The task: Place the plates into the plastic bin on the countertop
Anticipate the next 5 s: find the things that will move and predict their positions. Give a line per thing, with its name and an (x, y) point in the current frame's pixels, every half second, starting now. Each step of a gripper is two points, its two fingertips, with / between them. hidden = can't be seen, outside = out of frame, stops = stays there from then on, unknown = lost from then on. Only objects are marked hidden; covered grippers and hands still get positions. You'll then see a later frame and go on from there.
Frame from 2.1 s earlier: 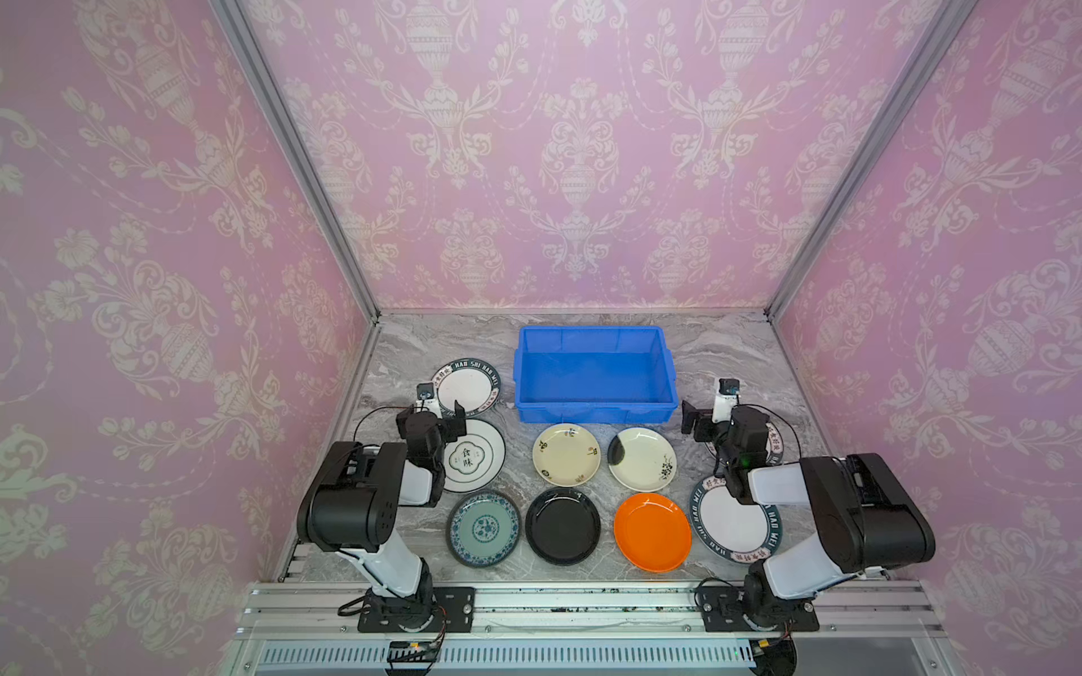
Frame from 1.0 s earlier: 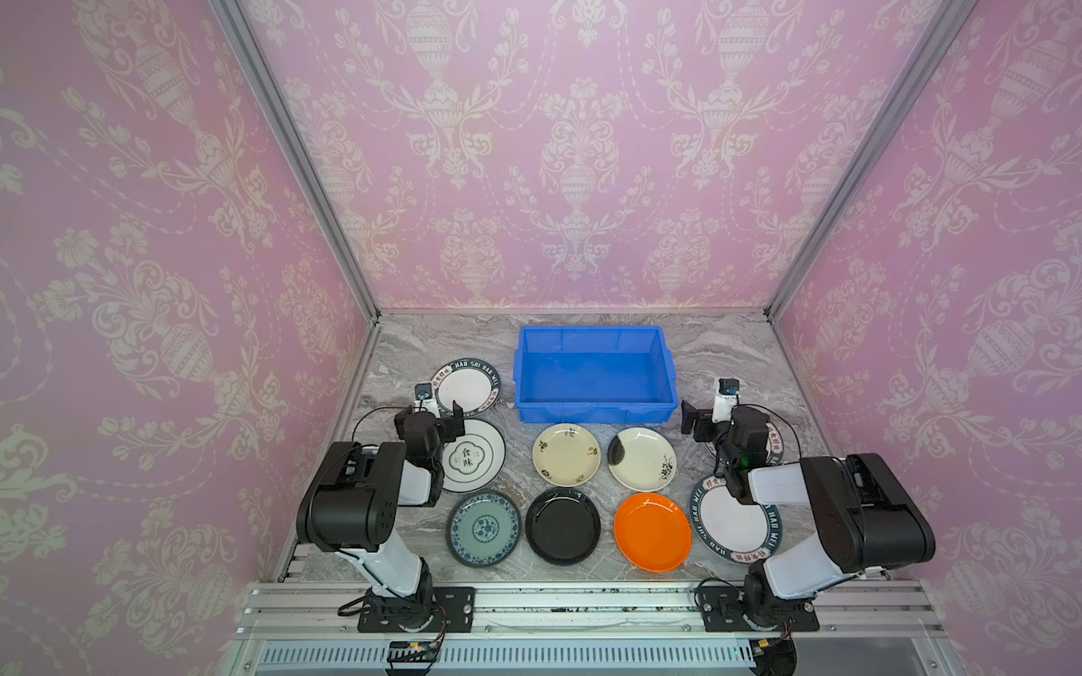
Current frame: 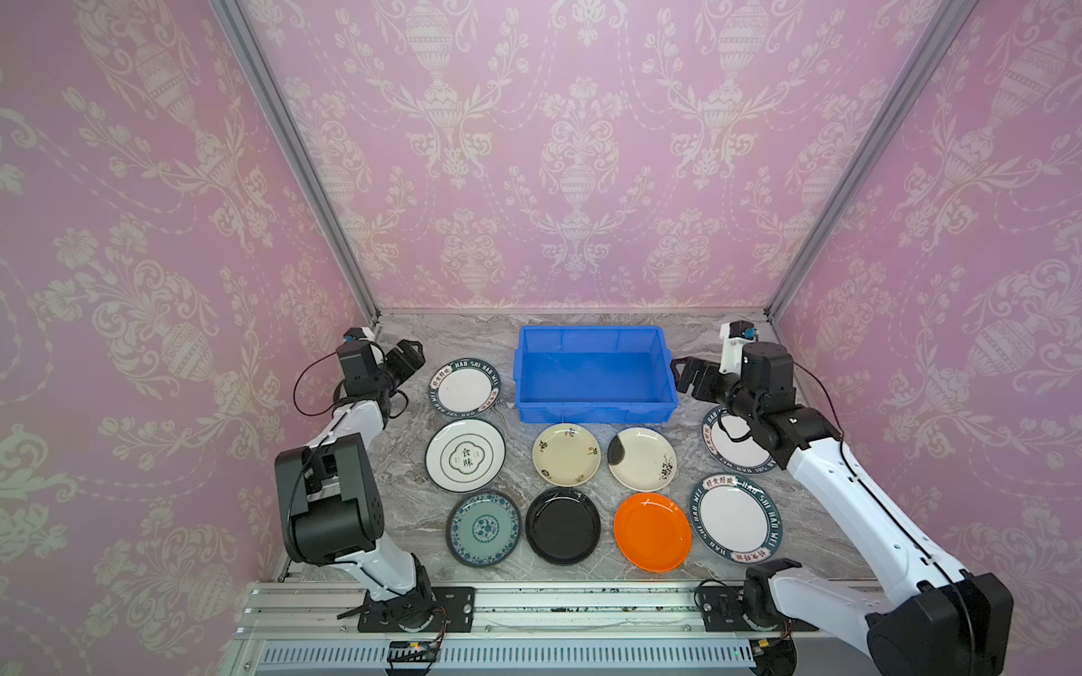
white plate with green lettered rim: (465, 385) (465, 385) (465, 385) (466, 383) (468, 381) (486, 339) (550, 316) (606, 345) (621, 363) (624, 370) (623, 372)
robot's left gripper: (397, 366)/(420, 346) (416, 392)/(427, 378) (425, 400)/(433, 389) (432, 395)/(438, 387) (438, 388)/(439, 386) (431, 329)/(432, 328) (515, 300)/(517, 300) (590, 342)/(591, 341) (593, 354)/(595, 354) stops
robot's right gripper: (673, 363)/(710, 371) (662, 375)/(693, 383) (664, 375)/(696, 383) (666, 374)/(700, 384) (669, 373)/(703, 383) (676, 374)/(712, 385) (712, 367)/(749, 385) (713, 370)/(750, 389) (717, 375)/(754, 394) (715, 377)/(751, 396) (713, 382)/(750, 402)

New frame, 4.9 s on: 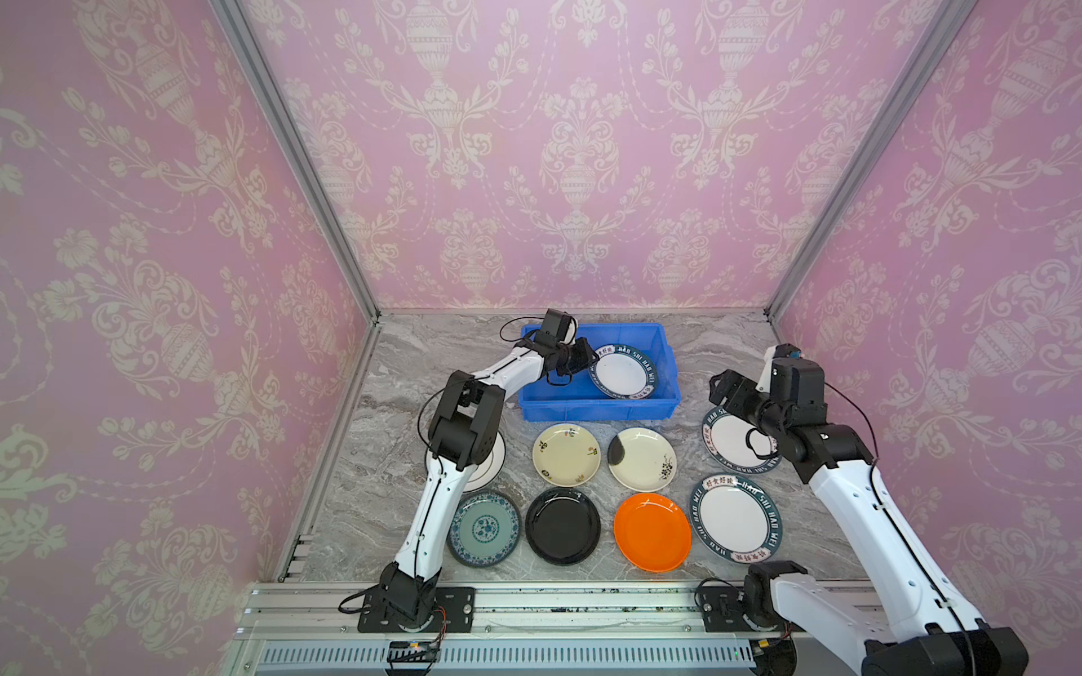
robot's left gripper: (591, 361)/(598, 357) (588, 363)/(601, 357) (583, 348)/(605, 342) (596, 296)/(619, 292) (594, 323)/(616, 319) (600, 320)/(620, 316) (583, 313)/(600, 306) stops
robot's right gripper: (714, 380)/(750, 399) (711, 392)/(748, 411) (736, 416)/(768, 439) (757, 436)/(779, 467) (755, 446)/(771, 476) (751, 453)/(764, 484) (773, 451)/(786, 480) (767, 465)/(776, 486) (769, 465)/(776, 480) (768, 466)/(772, 476) (768, 463)/(770, 469)

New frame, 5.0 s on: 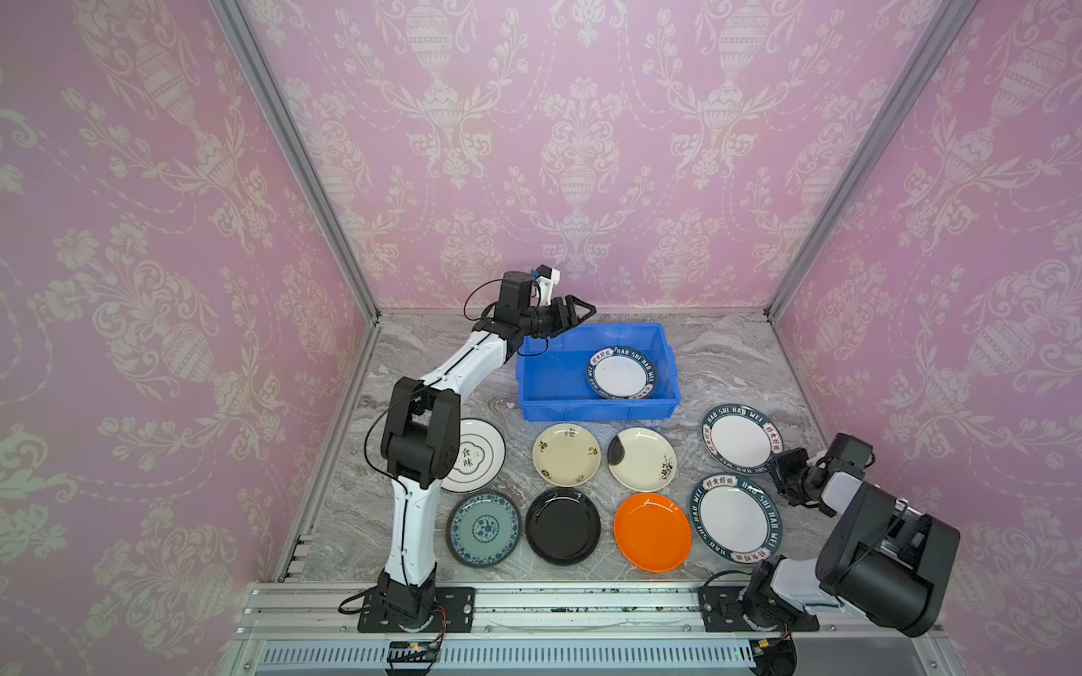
white plate with green lettered rim: (742, 438) (742, 429) (751, 424) (755, 404) (745, 386) (695, 367) (656, 367) (638, 360) (623, 358) (620, 364) (624, 367)
robot's left gripper: (578, 318)/(595, 310) (582, 321)/(598, 312) (588, 322)/(605, 313) (591, 332)/(609, 323) (599, 336)/(618, 329) (612, 346)/(627, 340) (611, 361)/(618, 358) (608, 358)/(609, 358) (588, 349)/(589, 349) (590, 359)/(591, 358) (594, 365)/(595, 365)
robot's right gripper: (768, 463)/(770, 469) (768, 456)/(768, 458) (777, 448)/(778, 449) (788, 432)/(788, 433) (785, 422)/(785, 423) (729, 387)/(729, 388) (685, 379)/(686, 380) (677, 371)/(683, 380) (715, 364)/(722, 375) (723, 371)/(729, 383) (723, 374)/(730, 386)

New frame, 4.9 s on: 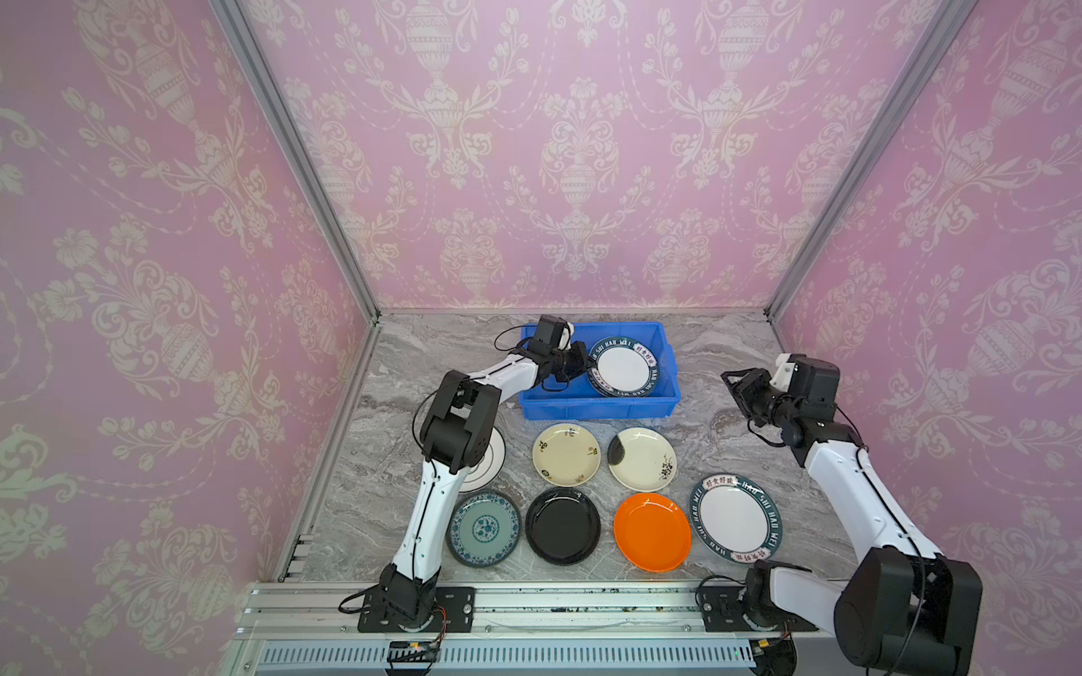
cream plate with dark patch: (641, 458) (641, 458) (641, 458) (641, 458) (641, 458) (641, 458) (641, 458) (641, 458) (645, 458) (673, 392) (632, 366)
robot's left gripper: (594, 363)/(595, 363) (590, 368)/(600, 362) (577, 359)/(607, 348) (555, 332)/(590, 327) (561, 393)/(595, 390) (570, 387)/(601, 383) (574, 384)/(604, 379) (575, 385)/(605, 380) (574, 384)/(603, 379) (555, 368)/(582, 359) (540, 347)/(567, 338)
robot's right gripper: (724, 374)/(730, 386) (724, 376)/(730, 388) (724, 382)/(731, 393) (702, 408)/(712, 415) (689, 461)/(698, 466) (677, 463)/(685, 469) (669, 461)/(677, 466) (667, 461)/(672, 465) (670, 462)/(671, 463) (713, 404)/(714, 405) (649, 347)/(650, 348)

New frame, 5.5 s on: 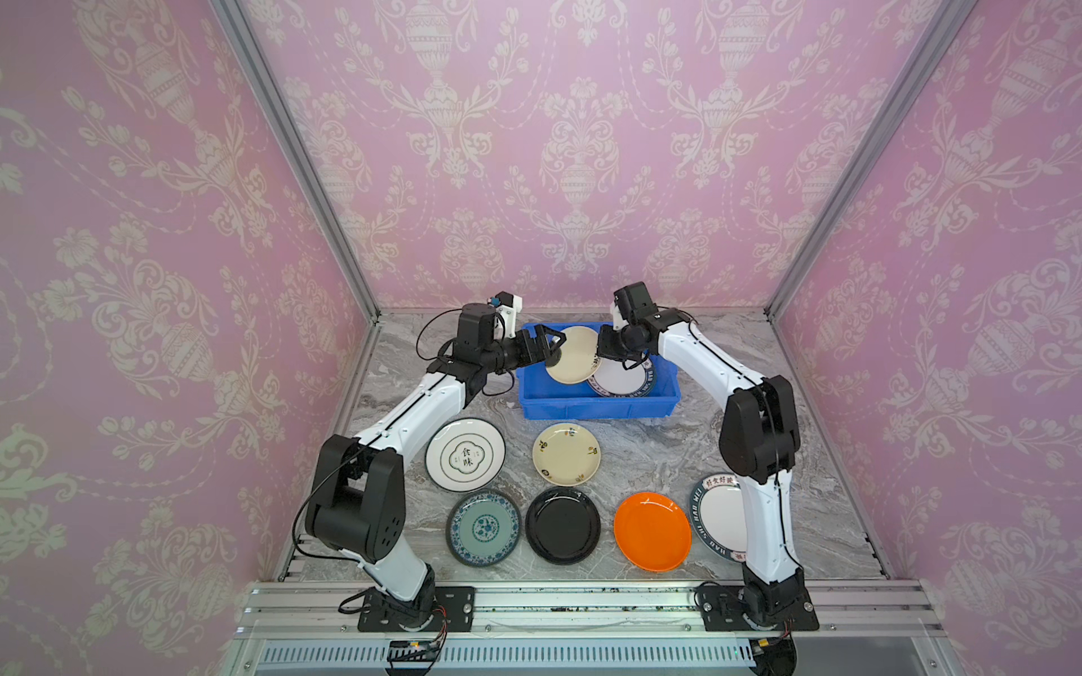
cream plate with dark patch: (573, 355) (566, 364) (558, 373) stops
robot's left gripper: (537, 348)/(564, 338) (537, 353)/(563, 343) (536, 354)/(563, 344) (536, 358)/(563, 348) (535, 358)/(562, 348) (535, 358)/(562, 348) (535, 359)/(562, 349) (534, 359)/(562, 350) (532, 370)/(560, 360) (529, 402)/(558, 394) (539, 419)/(566, 412)
robot's right gripper: (600, 351)/(602, 352) (584, 368)/(585, 368) (582, 368)/(592, 370) (587, 372)/(597, 374) (607, 376)/(617, 379) (627, 375)/(636, 377) (642, 368)/(650, 369) (646, 370)/(653, 371) (624, 340)/(637, 343) (629, 452)/(643, 455) (604, 465)/(615, 470)

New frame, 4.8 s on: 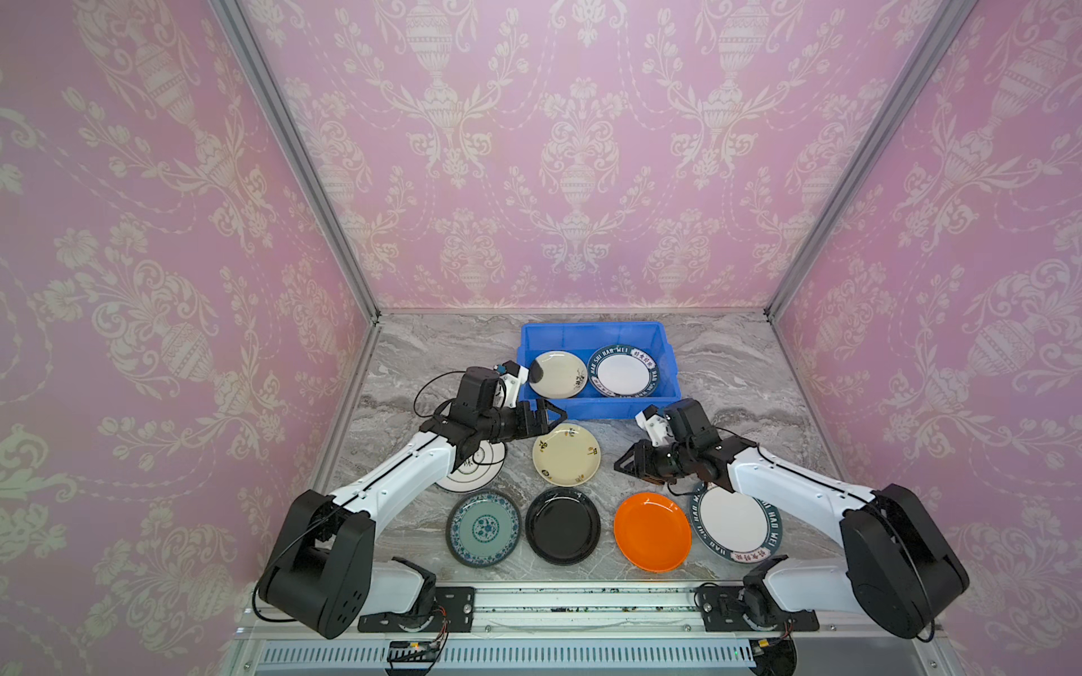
beige floral plate: (566, 455) (566, 455) (566, 455) (577, 457) (600, 418) (598, 359) (578, 339) (565, 352) (561, 361) (560, 366) (560, 370)
robot's left gripper: (537, 423)/(566, 416) (540, 418)/(567, 411) (541, 420)/(568, 412) (542, 415)/(570, 407) (538, 395)/(566, 388) (530, 386)/(557, 378) (529, 381)/(556, 373) stops
robot's right gripper: (615, 467)/(624, 470) (595, 464)/(605, 468) (591, 458)/(596, 461) (598, 461)/(599, 461) (636, 428)/(637, 428) (634, 343)/(635, 343) (603, 340)/(604, 340) (591, 360)/(591, 361) (582, 362)/(583, 362) (580, 369)/(589, 372) (588, 370)/(596, 372)

